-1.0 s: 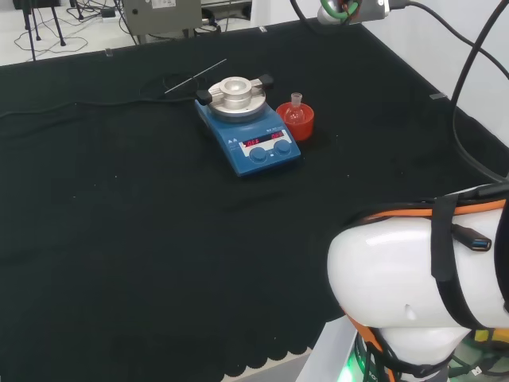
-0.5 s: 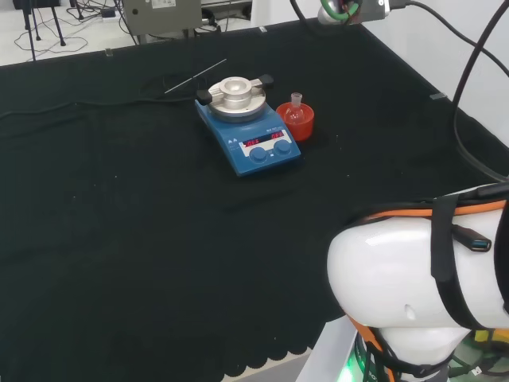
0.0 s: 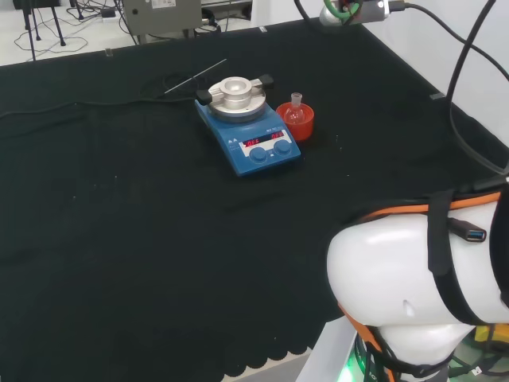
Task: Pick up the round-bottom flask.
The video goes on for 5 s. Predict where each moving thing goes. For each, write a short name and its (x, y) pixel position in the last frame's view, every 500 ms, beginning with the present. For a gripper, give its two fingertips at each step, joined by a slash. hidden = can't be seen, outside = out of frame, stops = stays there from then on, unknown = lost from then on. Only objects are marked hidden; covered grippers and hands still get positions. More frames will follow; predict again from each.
robot gripper with white fingers: outside outside (293, 2)/(306, 0) (296, 28)/(309, 8) (302, 32)/(315, 11) (301, 54)/(315, 34) (299, 69)/(313, 50) (296, 81)/(311, 62) (293, 94)/(309, 75) (293, 102)/(308, 83) (292, 105)/(308, 86)

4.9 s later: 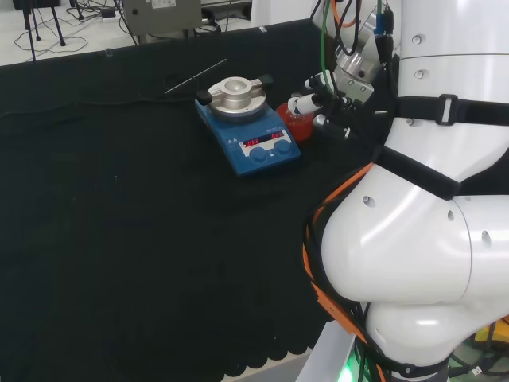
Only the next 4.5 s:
robot gripper with white fingers: (292, 105)/(308, 85) (291, 106)/(306, 87) (291, 107)/(305, 89) (289, 108)/(303, 90) (288, 108)/(300, 92) (286, 107)/(295, 95) stops

